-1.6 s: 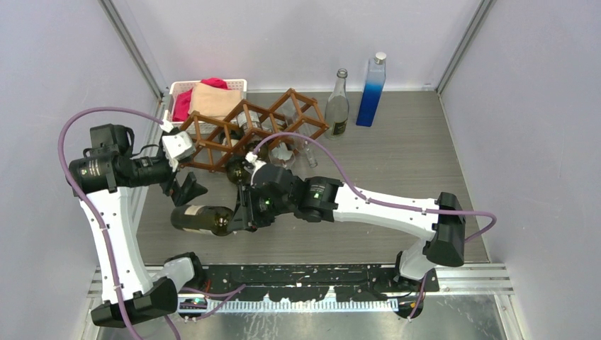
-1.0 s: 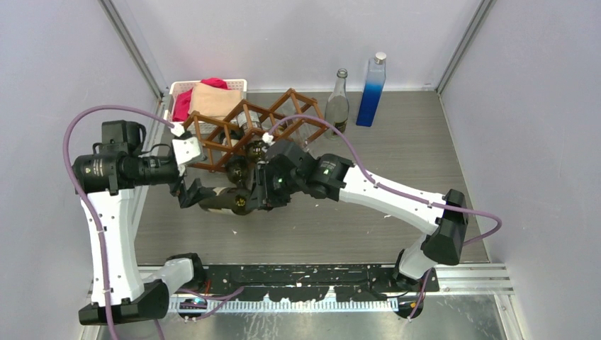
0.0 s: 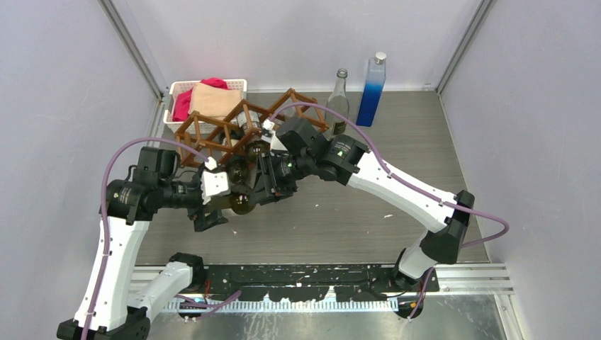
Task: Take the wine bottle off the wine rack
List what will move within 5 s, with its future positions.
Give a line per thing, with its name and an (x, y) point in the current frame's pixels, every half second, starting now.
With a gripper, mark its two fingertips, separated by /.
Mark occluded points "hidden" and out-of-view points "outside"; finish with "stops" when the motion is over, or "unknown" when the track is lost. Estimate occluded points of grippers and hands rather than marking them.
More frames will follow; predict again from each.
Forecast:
dark wine bottle with cream label: (230, 200) (225, 196) (221, 191) (223, 184) (226, 174) (248, 176) (274, 179) (308, 178) (355, 150) (364, 129) (362, 121)
robot's left gripper: (225, 187)/(229, 219) (225, 188)/(228, 216) (226, 175)/(234, 202) (225, 169)/(238, 192) (225, 160)/(241, 177) (230, 161)/(245, 178) (230, 162)/(247, 181) (222, 137)/(243, 156) stops
robot's right gripper: (250, 203)/(259, 202) (248, 201)/(255, 200) (239, 183)/(257, 181) (233, 150)/(256, 147) (233, 139)/(257, 136) (230, 130)/(243, 128) (229, 131)/(239, 129) (294, 142)/(304, 139) (360, 119)/(372, 118) (374, 92)/(385, 93) (365, 90)/(374, 91)

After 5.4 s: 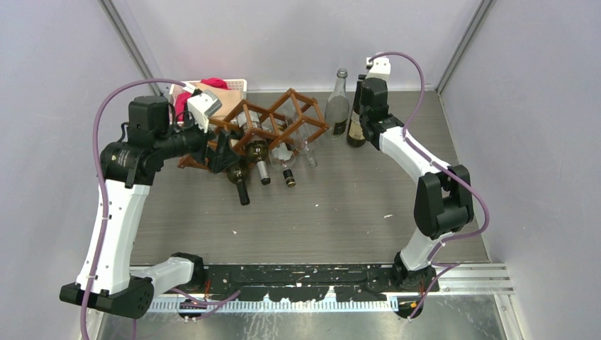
robot's left gripper: (218, 136)/(240, 156) (217, 137)/(239, 157) (217, 137)/(239, 158) (213, 139)/(235, 159) (206, 140)/(228, 161) (202, 145)/(224, 166) (197, 151)/(220, 172) (194, 150)/(217, 173) (196, 152)/(218, 175) (198, 154)/(219, 177) (201, 161)/(221, 184)
robot's right gripper: (364, 90)/(373, 91) (365, 94)/(374, 95) (362, 80)/(391, 85) (348, 95)/(381, 98) (315, 120)/(350, 119) (260, 161)/(289, 154) (255, 157)/(282, 154) (251, 157)/(277, 155) (253, 161)/(275, 160) (252, 164)/(264, 164) (255, 176)/(264, 176)

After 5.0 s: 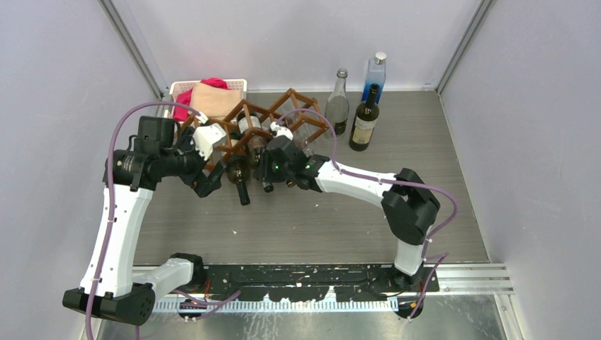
brown wine bottle with tan label: (257, 149) (265, 169) (269, 176) (261, 185) (251, 196) (244, 202) (241, 199) (242, 189) (243, 183) (254, 186) (289, 185)
robot's left gripper: (201, 161)/(221, 184) (205, 162)/(223, 188) (214, 162)/(227, 192) (227, 168)/(230, 203) (239, 184)/(234, 217) (243, 182)/(238, 212) (241, 180)/(240, 206) (240, 172)/(248, 199) (245, 174)/(256, 197) (250, 181)/(260, 202) (234, 164)/(251, 186)
robot's right gripper: (255, 175)/(264, 175) (267, 198)/(275, 198) (274, 204)/(282, 204) (274, 219)/(282, 218) (262, 223)/(270, 223) (250, 228)/(258, 228) (244, 216)/(261, 215) (256, 183)/(280, 176) (257, 168)/(281, 159) (247, 151)/(255, 147) (289, 155)/(299, 150)

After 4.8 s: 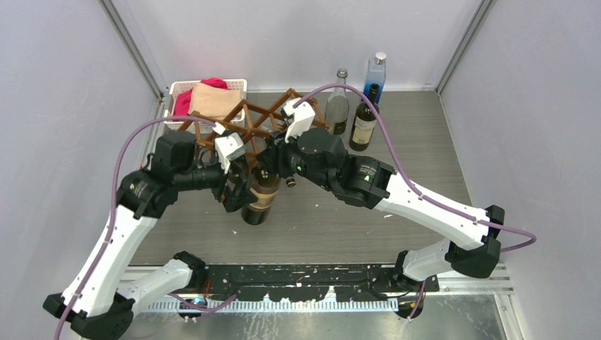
brown wine bottle with tan label: (262, 188) (318, 178) (340, 160) (346, 150) (340, 142) (338, 138) stops
robot's left gripper: (243, 171)/(258, 196) (221, 150)/(241, 170) (208, 150)/(231, 169) (205, 153)/(227, 173) stops
robot's right gripper: (259, 155)/(269, 151) (342, 138)/(354, 136) (349, 129)/(360, 128) (344, 116)/(353, 115) (339, 109)/(348, 109) (338, 112)/(347, 111) (333, 110)/(360, 108) (330, 110)/(359, 110) (305, 149)/(326, 150) (303, 155)/(320, 155) (300, 156)/(309, 156)

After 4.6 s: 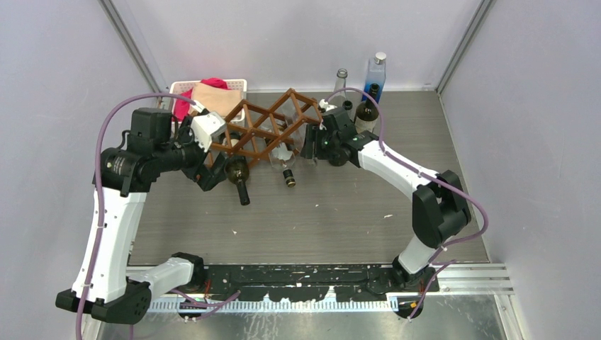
clear empty glass bottle: (300, 138) (304, 146) (307, 153) (306, 164) (293, 182) (271, 201) (253, 214) (251, 207) (254, 178) (264, 158) (271, 167)
robot's left gripper: (206, 151)/(227, 175) (206, 152)/(227, 176) (211, 164)/(229, 190) (216, 163)/(230, 194) (236, 164)/(241, 198) (243, 180)/(242, 214) (239, 198)/(235, 220) (240, 196)/(238, 214) (239, 162)/(246, 180) (252, 157)/(260, 175) (266, 186)/(266, 205)
robot's right gripper: (302, 155)/(317, 155) (300, 155)/(308, 155) (305, 173)/(314, 173) (315, 190)/(323, 191) (310, 213)/(318, 212) (276, 233)/(284, 228) (271, 236)/(279, 231) (262, 233)/(282, 219) (290, 193)/(313, 179) (267, 184)/(289, 166) (256, 186)/(268, 166)

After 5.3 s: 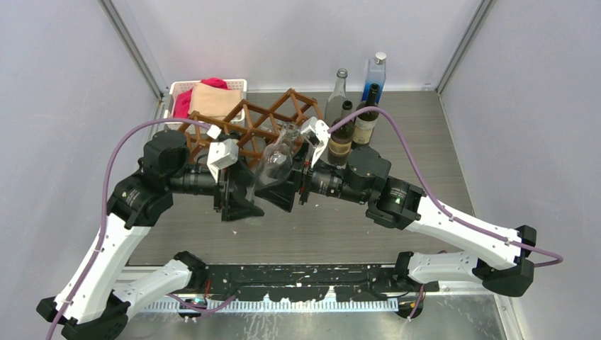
clear empty glass bottle: (271, 169) (349, 153) (392, 141) (387, 131) (390, 131) (392, 134) (397, 135) stops
robot's left gripper: (265, 185)/(265, 211) (224, 147)/(245, 172) (215, 150)/(238, 174) (214, 152)/(237, 176) (215, 155)/(238, 179) (215, 154)/(238, 179) (215, 150)/(237, 176) (210, 142)/(235, 164) (186, 144)/(212, 157) (180, 145)/(206, 158) (184, 147)/(209, 161)
robot's right gripper: (256, 188)/(267, 170) (333, 158)/(355, 154) (384, 142)/(404, 149) (383, 126)/(400, 133) (386, 123)/(404, 129) (387, 129)/(405, 135) (391, 122)/(417, 132) (401, 90)/(429, 105) (263, 148)/(290, 143) (232, 186)/(254, 180) (230, 186)/(249, 181)

